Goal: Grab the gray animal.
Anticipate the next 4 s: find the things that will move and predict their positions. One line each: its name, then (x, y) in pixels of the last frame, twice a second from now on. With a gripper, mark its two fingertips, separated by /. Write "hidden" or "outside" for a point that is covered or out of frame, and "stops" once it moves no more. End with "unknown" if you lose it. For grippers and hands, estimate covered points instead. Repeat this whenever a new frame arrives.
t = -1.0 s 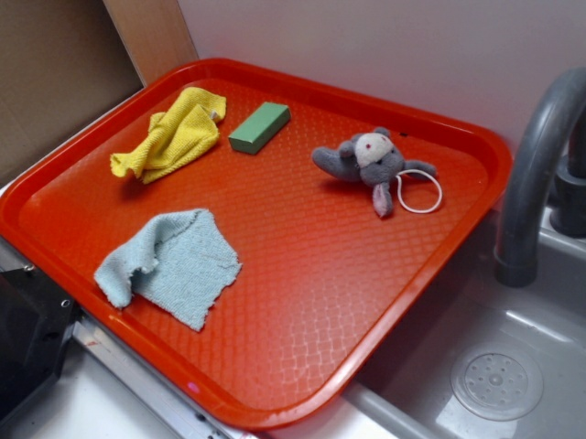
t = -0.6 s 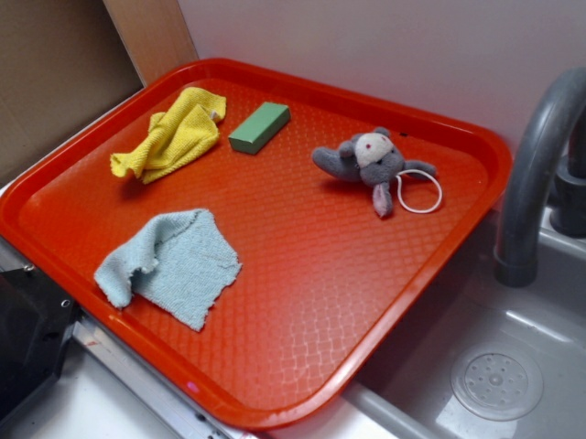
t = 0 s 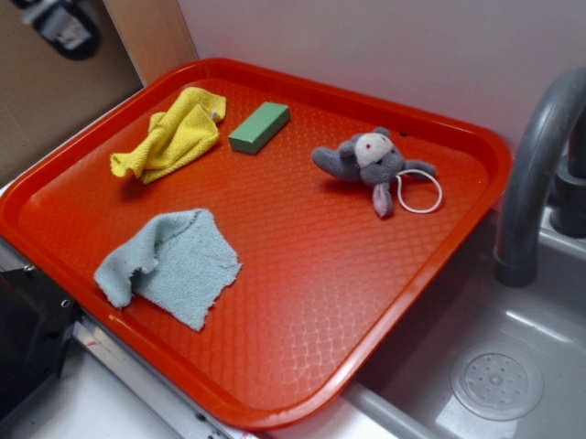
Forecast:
gray plush animal: (369, 165) (369, 165) (369, 165) (369, 164) (371, 158) (376, 147) (335, 148) (208, 76) (81, 4)
robot's right gripper: outside/(124, 9) outside/(246, 28) (322, 50)/(325, 97) (384, 79)/(385, 126) (407, 119)/(400, 167) (414, 136)/(409, 175) (373, 124)/(376, 157) (234, 45)/(262, 72) outside

